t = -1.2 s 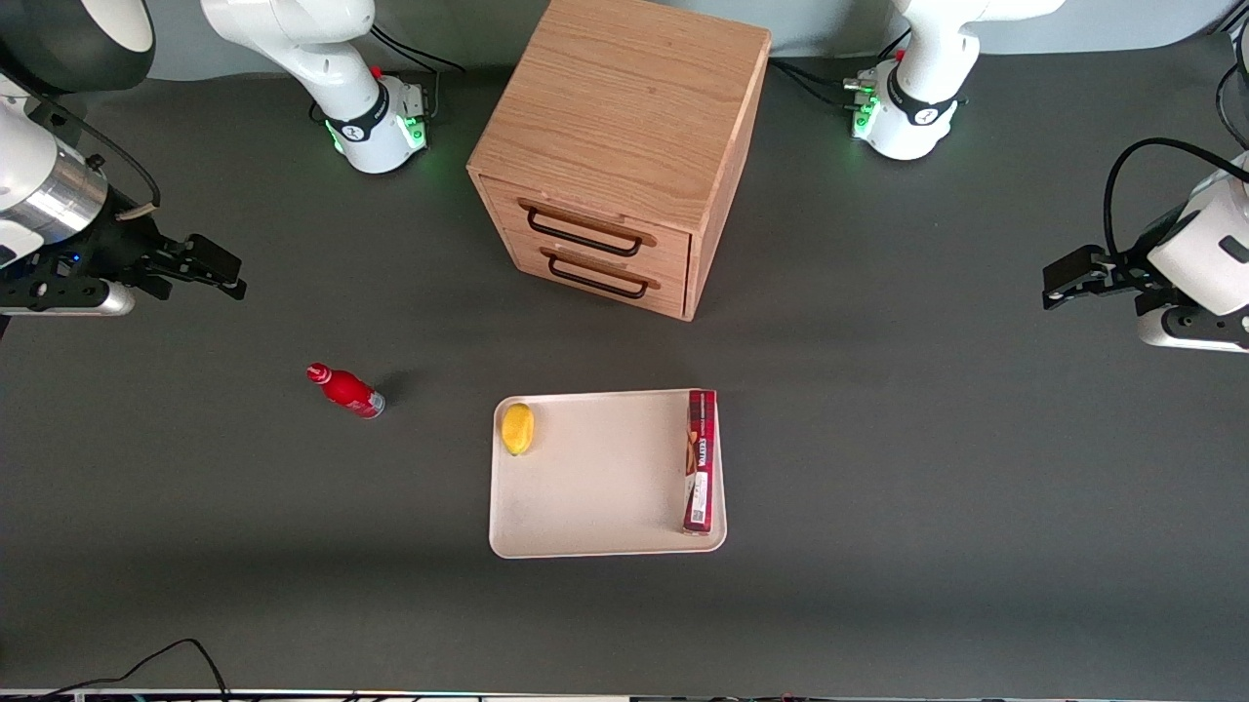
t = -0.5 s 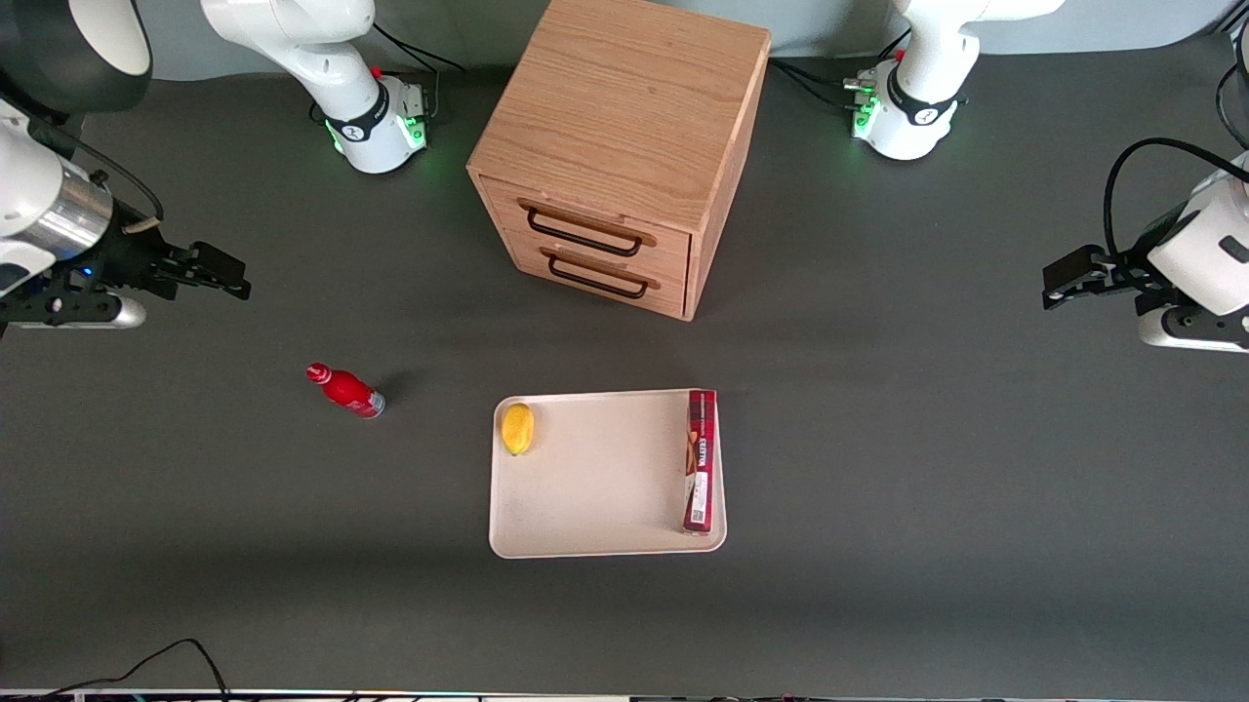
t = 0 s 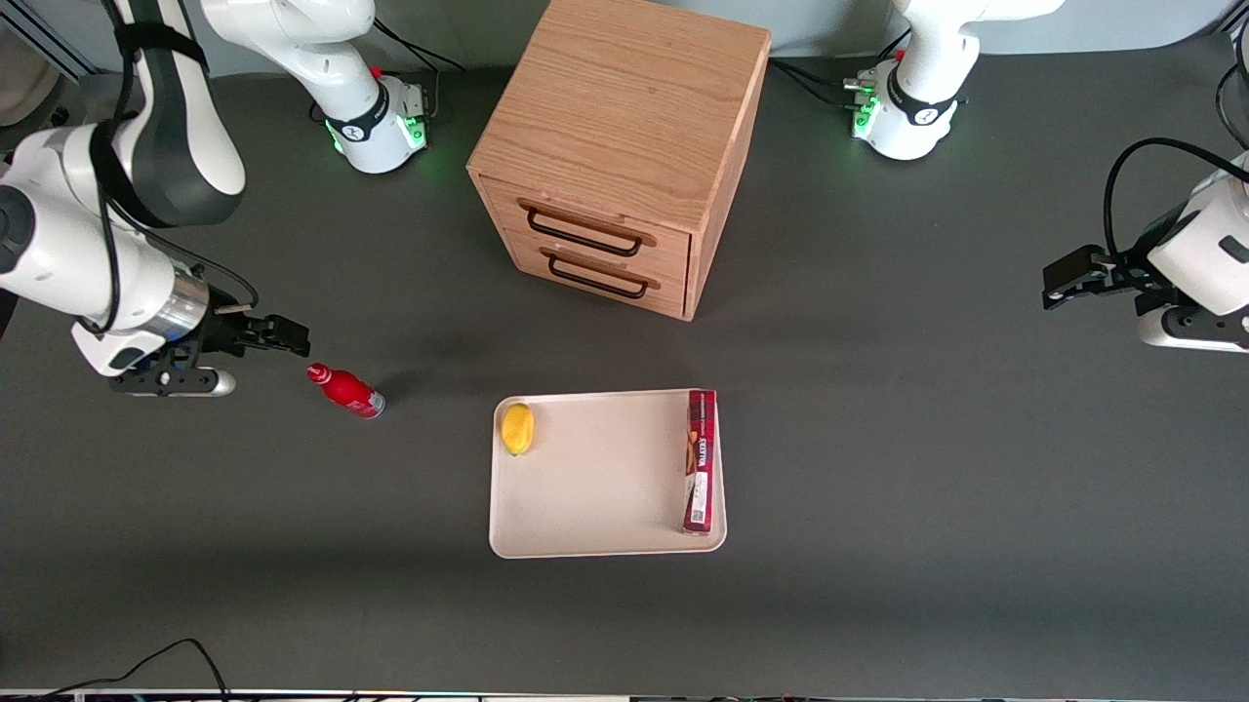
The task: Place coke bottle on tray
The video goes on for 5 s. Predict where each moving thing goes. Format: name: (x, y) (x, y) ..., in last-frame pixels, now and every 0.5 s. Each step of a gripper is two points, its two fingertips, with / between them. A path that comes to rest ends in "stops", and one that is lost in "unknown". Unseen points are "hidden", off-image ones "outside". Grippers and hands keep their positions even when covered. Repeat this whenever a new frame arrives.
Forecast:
red coke bottle: (347, 392) (347, 392) (347, 392) (347, 392) (343, 387) (313, 356) (236, 286) (339, 354) (447, 433) (491, 498) (509, 517)
gripper: (247, 352)/(307, 351) (281, 369)/(337, 368) (294, 372)/(345, 370) (298, 372)/(339, 370) (311, 373)/(329, 372) (268, 334)/(288, 333) (174, 253)/(198, 251) (236, 307)/(260, 309) (419, 414)/(440, 420) (473, 478)/(492, 486) (485, 490)/(503, 497)

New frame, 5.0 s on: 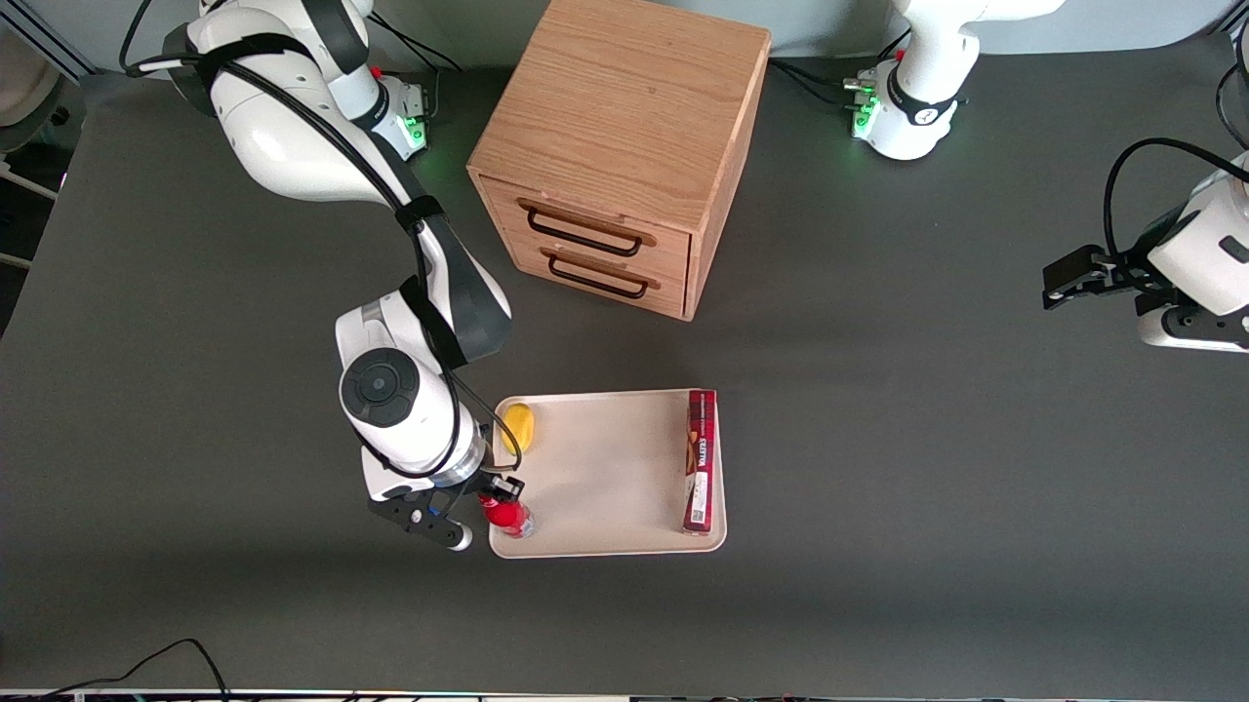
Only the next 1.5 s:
gripper: (485, 489)/(503, 497) (476, 490)/(508, 504) (413, 445)/(473, 465) (232, 314)/(302, 318)

